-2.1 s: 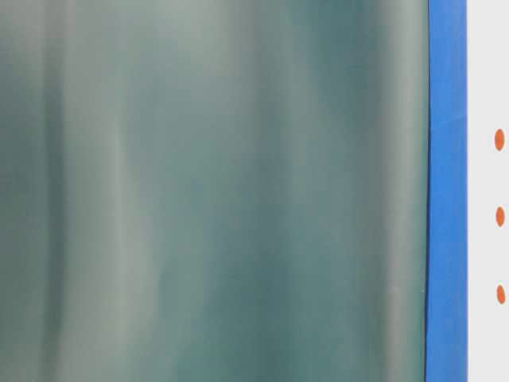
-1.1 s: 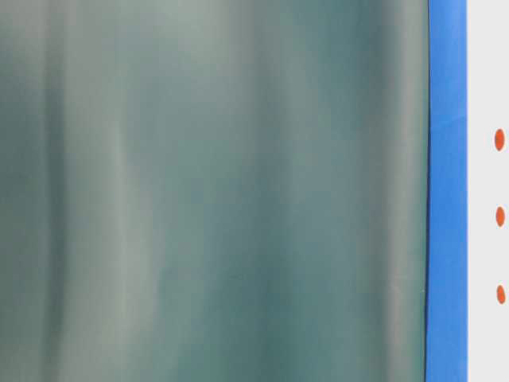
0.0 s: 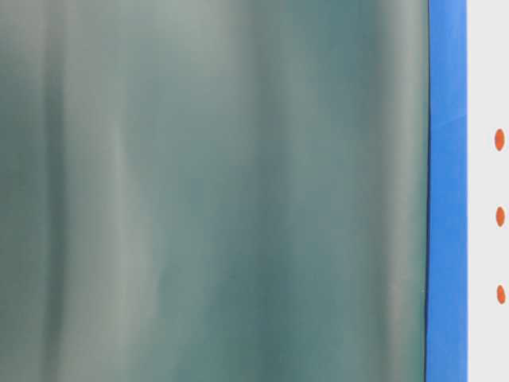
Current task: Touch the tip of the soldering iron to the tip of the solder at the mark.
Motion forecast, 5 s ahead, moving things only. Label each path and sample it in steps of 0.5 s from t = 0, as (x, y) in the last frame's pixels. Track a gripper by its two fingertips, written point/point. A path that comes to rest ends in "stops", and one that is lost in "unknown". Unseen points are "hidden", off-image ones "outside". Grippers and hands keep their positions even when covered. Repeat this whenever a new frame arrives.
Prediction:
red-handled soldering iron: hidden hidden hidden hidden hidden hidden hidden (430, 50) (419, 54) (414, 60) (414, 62)
yellow solder wire: hidden hidden hidden hidden hidden hidden hidden (440, 322) (424, 318) (448, 332) (498, 344)
left gripper: outside outside outside outside outside outside outside (442, 362)/(436, 353) (431, 348)/(425, 339) (444, 380)/(439, 372) outside
right gripper: outside outside outside outside outside outside outside (450, 17)/(443, 27) (441, 24)/(434, 33) (436, 31)/(430, 40) (436, 32)/(429, 41)

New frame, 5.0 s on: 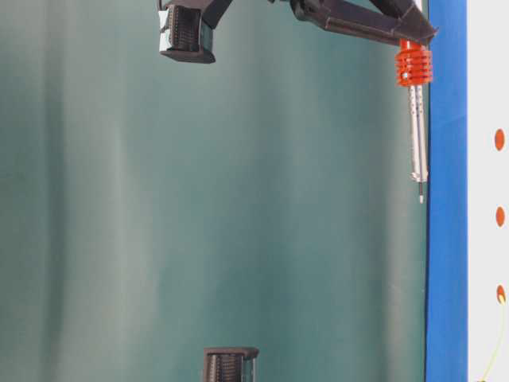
red-handled soldering iron: (414, 62) (414, 84) (436, 145) (456, 161) (464, 161) (465, 159) (464, 156) (468, 160) stops
right gripper: (436, 32)/(429, 41) (435, 56)/(428, 65) (456, 122)/(449, 133) (477, 139)/(470, 150) (484, 138)/(478, 149) (487, 136)/(481, 147) (485, 133)/(479, 144) (490, 137)/(484, 148) stops

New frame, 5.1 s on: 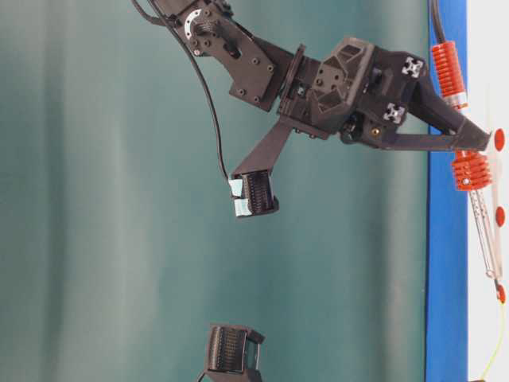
red-handled soldering iron: (468, 160) (468, 160) (468, 160) (452, 140) (438, 82) (436, 53) (440, 50) (449, 56) (461, 71) (467, 77) (469, 79)
yellow solder wire: (499, 343) (475, 344) (441, 360) (430, 373) (439, 370) (443, 343) (461, 305) (480, 296) (491, 303) stops
left gripper: (491, 380)/(485, 380) outside outside outside outside (441, 363)/(435, 354) (474, 320)/(467, 310) (500, 297)/(494, 287) (507, 306)/(503, 297) stops
right gripper: (490, 137)/(484, 148) (490, 137)/(484, 148) (490, 137)/(484, 148) (472, 117)/(466, 127) (457, 55)/(451, 65) (454, 22)/(449, 33) (458, 19)/(453, 30) (468, 26)/(463, 38) (480, 41)/(476, 53) (489, 49)/(483, 61) (491, 51)/(485, 63)

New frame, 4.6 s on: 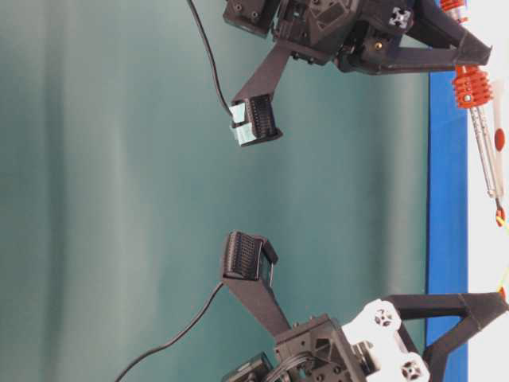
red-handled soldering iron: (469, 79) (469, 79) (469, 79) (469, 79) (469, 79) (469, 79) (469, 79) (442, 55) (432, 23) (431, 6) (439, 6)
yellow solder wire: (491, 303) (491, 303) (491, 303) (491, 304) (491, 304) (480, 304) (427, 322) (414, 326) (411, 318) (420, 286) (443, 249)
left gripper: (507, 306)/(503, 297) (507, 306)/(503, 297) (507, 307)/(503, 297) (507, 307)/(503, 297) (507, 307)/(503, 298) (495, 304)/(488, 295) (428, 360)/(422, 350) (416, 365)/(410, 355) (415, 348)/(409, 338) (441, 289)/(434, 280) (486, 220)/(479, 210)
right gripper: (491, 51)/(485, 63) (491, 51)/(485, 63) (491, 51)/(485, 63) (491, 51)/(485, 63) (491, 51)/(485, 63) (491, 51)/(485, 63) (491, 52)/(485, 64) (461, 26)/(455, 36) outside outside outside

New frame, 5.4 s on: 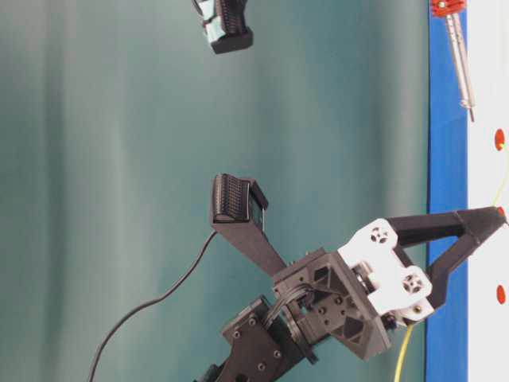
red-handled soldering iron: (449, 6) (462, 7) (467, 8) (468, 9) (468, 10) (468, 10) (468, 10) (469, 10) (469, 10) (441, 15) (382, 14)
yellow solder wire: (460, 255) (453, 253) (452, 253) (452, 253) (452, 253) (453, 253) (453, 253) (440, 268) (410, 308) (401, 329) (397, 332)
left gripper: (506, 220)/(500, 210) (499, 216)/(493, 207) (498, 217)/(491, 207) (498, 217)/(492, 208) (498, 217)/(492, 208) (499, 217)/(492, 208) (499, 217)/(492, 208) (476, 250)/(470, 240) (418, 333)/(413, 324) (406, 379)/(398, 370) outside

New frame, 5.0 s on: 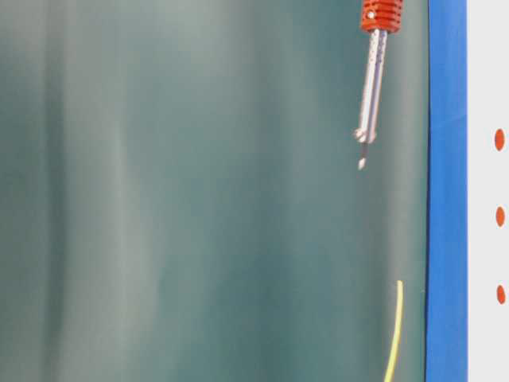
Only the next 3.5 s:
red-handled soldering iron: (381, 14) (414, 16) hidden hidden hidden hidden hidden hidden
yellow solder wire: (397, 332) (434, 346) hidden hidden hidden hidden hidden hidden

